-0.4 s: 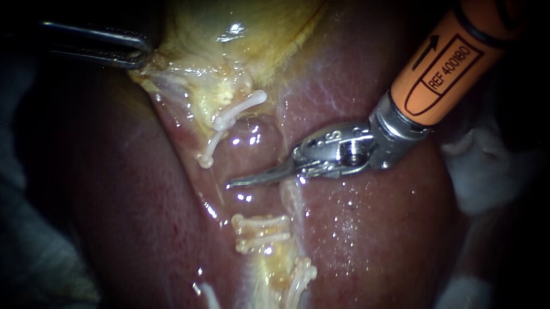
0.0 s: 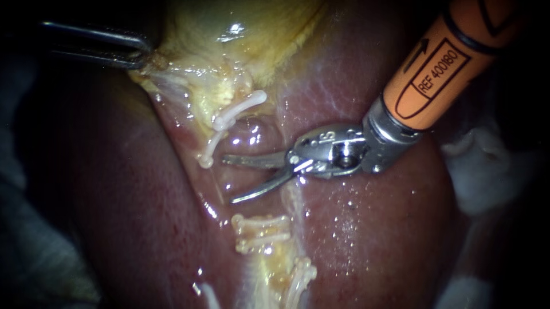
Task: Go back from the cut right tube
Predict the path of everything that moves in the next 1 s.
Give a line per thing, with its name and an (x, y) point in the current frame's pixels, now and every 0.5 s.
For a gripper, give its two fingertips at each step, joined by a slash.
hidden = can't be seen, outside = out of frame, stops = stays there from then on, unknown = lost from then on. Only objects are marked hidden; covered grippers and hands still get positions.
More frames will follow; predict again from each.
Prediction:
right gripper (curved scissors): (223, 159)/(230, 202) (259, 160)/(265, 207) (323, 147)/(325, 201)

